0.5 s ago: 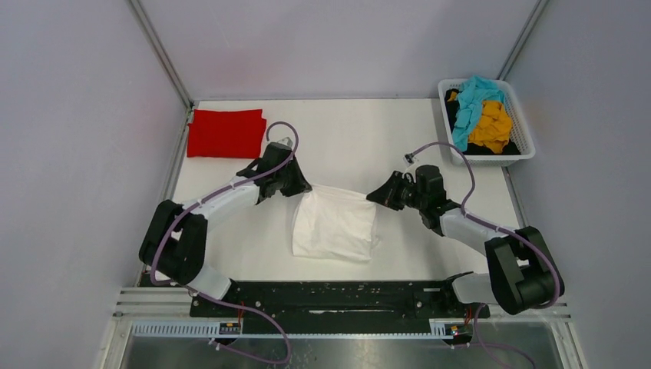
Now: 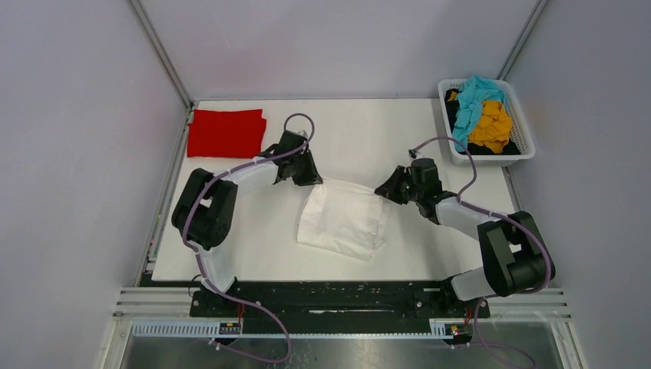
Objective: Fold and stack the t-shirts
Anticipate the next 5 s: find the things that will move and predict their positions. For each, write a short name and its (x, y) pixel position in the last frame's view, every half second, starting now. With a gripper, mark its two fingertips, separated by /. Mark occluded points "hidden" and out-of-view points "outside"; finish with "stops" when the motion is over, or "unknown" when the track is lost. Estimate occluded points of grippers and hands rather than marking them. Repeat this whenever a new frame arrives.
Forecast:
white t-shirt: (343, 218) (344, 217) (346, 216) (347, 215) (347, 215) (347, 215) (347, 215) (345, 214) (348, 215) (367, 221) (343, 200)
robot's left gripper: (319, 181)/(320, 181) (318, 179)/(319, 179) (328, 183)/(329, 183) (318, 178)/(338, 175) (310, 169)/(337, 167) (327, 183)/(351, 179) (316, 187)/(341, 184) (297, 190)/(323, 185) (302, 211)/(327, 206) (338, 218)/(348, 218) (325, 199)/(327, 199)
robot's right gripper: (377, 190)/(378, 191) (379, 187)/(380, 187) (387, 201)/(389, 202) (398, 198)/(403, 201) (370, 183)/(388, 190) (365, 179)/(381, 191) (370, 180)/(387, 191) (354, 238)/(372, 244) (361, 238)/(381, 243) (387, 216)/(410, 220) (402, 214)/(429, 219)

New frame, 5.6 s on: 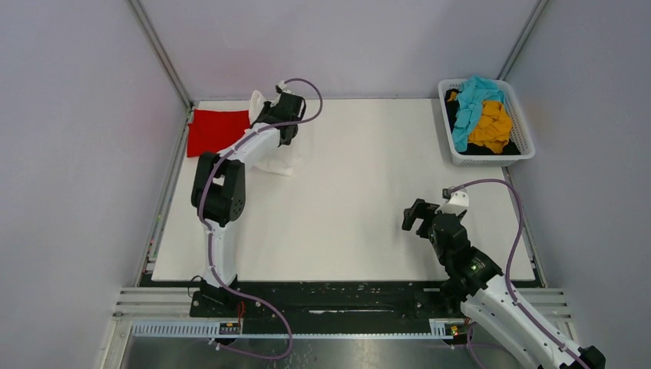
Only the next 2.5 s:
white t-shirt: (273, 140) (237, 110) (233, 122) (229, 129) stops
robot's left gripper: (251, 126)/(252, 127) (227, 91)/(228, 92) (216, 101)/(218, 101) (182, 122)/(208, 119) (226, 138)/(255, 129) (250, 207)/(276, 199)

